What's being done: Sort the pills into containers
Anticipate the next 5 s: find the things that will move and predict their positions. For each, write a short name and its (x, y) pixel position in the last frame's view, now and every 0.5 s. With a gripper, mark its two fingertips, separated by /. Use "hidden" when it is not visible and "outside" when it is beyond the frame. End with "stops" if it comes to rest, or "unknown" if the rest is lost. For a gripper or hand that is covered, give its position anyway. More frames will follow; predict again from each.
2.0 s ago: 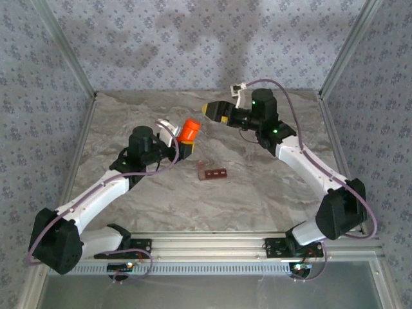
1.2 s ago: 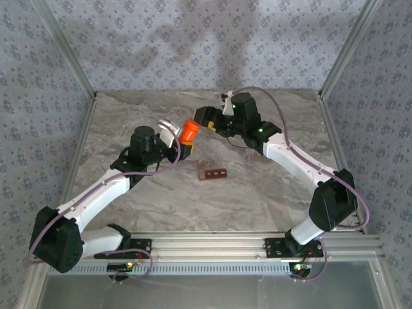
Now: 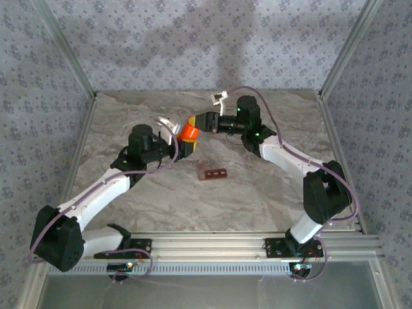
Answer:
robot's right gripper: (190, 121)/(194, 121) (204, 108)/(215, 115) (193, 116)/(205, 124) (192, 121)/(198, 126) (195, 120)/(199, 120) (204, 108)/(214, 113) (197, 113)/(209, 121) (190, 120)/(200, 125) (195, 121)/(200, 122) (199, 118)/(208, 119) (203, 118)/(214, 126)

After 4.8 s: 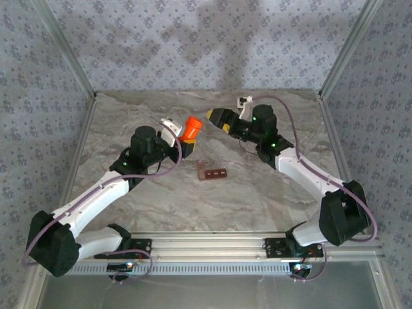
orange pill bottle: (189, 133) (193, 137) (193, 138) (194, 136) (194, 137) (190, 136) (187, 137) (186, 138) (184, 139) stops
orange bottle cap: (195, 122) (198, 126) (198, 127) (200, 127) (207, 122) (214, 118) hidden hidden (257, 156) hidden (257, 155)
robot's left gripper: (185, 133)/(194, 141) (188, 136)/(197, 144) (188, 137)/(197, 144) (192, 135)/(200, 143) (193, 137)/(200, 145) (189, 138)/(197, 146) (183, 140)/(192, 146) (184, 140)/(193, 146) (181, 141)/(191, 148) stops
robot's right gripper: (208, 114)/(218, 121) (196, 117)/(207, 125) (194, 122)/(200, 126) (199, 121)/(203, 122) (203, 119)/(205, 118) (229, 111)/(234, 113) (253, 143)/(262, 146) (255, 151)/(267, 156) (245, 147)/(259, 152) (231, 164)/(234, 165) (224, 171)/(227, 171)

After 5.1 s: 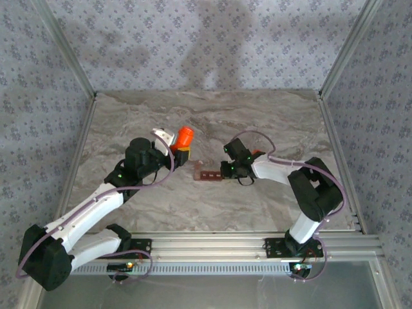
orange pill bottle: (183, 140) (183, 149) (183, 159) (183, 168) (183, 173) (184, 176) stops
robot's left gripper: (179, 142)/(189, 148) (178, 145)/(188, 151) (178, 160)/(187, 165) (178, 172)/(187, 176) (178, 179)/(187, 182) (179, 182)/(188, 186) stops
robot's right gripper: (223, 173)/(225, 173) (223, 175)/(227, 175) (217, 168)/(233, 167) (214, 170)/(230, 168) (211, 173)/(227, 169) stops

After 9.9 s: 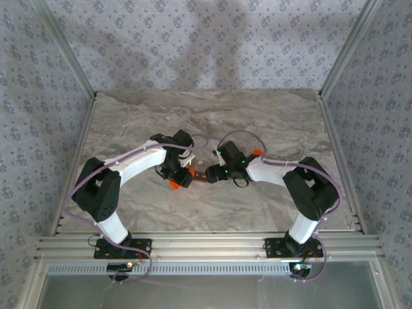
orange pill bottle: (182, 178) (180, 178) (181, 178) (182, 178) (182, 160) (182, 141) (183, 126) (189, 126) (189, 129) (190, 135) (191, 142)
orange bottle cap: (257, 155) (257, 155) (257, 155) (257, 155) (257, 155) (257, 155) (257, 155) (257, 155) (257, 155) (257, 155) (249, 147)
robot's left gripper: (175, 180)/(185, 185) (174, 180)/(184, 185) (175, 183)/(185, 187) (176, 181)/(185, 186) (176, 172)/(186, 177) (176, 148)/(186, 153) (181, 123)/(192, 130) (187, 124)/(197, 134) (187, 127)/(197, 137) (188, 133)/(197, 143) (189, 140)/(198, 149)
robot's right gripper: (209, 175)/(225, 171) (209, 175)/(225, 171) (209, 175)/(224, 171) (208, 175)/(224, 170) (209, 175)/(225, 171) (214, 156)/(231, 155) (243, 137)/(260, 141) (248, 148)/(265, 151) (250, 155)/(264, 157) (252, 156)/(261, 156) (244, 147)/(253, 148)

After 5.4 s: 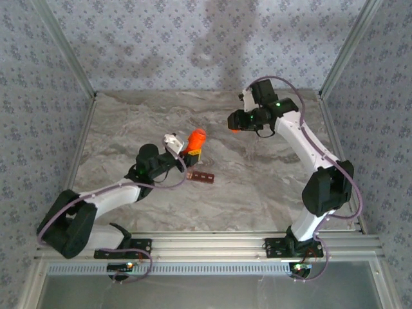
orange pill bottle: (195, 142) (206, 136) (206, 139) (206, 141) (206, 142) (206, 143) (206, 142) (208, 141) (209, 134) (209, 130) (209, 127)
orange bottle cap: (235, 126) (229, 124) (223, 130) (220, 133) (218, 134) (217, 134) (216, 134) (218, 132) (216, 125) (215, 120) (214, 117)
robot's left gripper: (192, 141)/(200, 149) (206, 134)/(211, 143) (207, 137)/(212, 147) (207, 138)/(212, 148) (208, 140)/(212, 150) (207, 142)/(211, 151) (206, 142)/(210, 151) (210, 140)/(213, 150) (209, 134)/(213, 144) (208, 128)/(213, 136) (210, 127)/(215, 135)
robot's right gripper: (230, 125)/(239, 126) (225, 123)/(232, 123) (219, 130)/(226, 130) (216, 133)/(222, 133) (213, 135)/(219, 134) (212, 135)/(218, 137) (210, 134)/(217, 137) (203, 123)/(215, 130) (230, 102)/(240, 111) (223, 106)/(233, 107) (212, 112)/(222, 110)

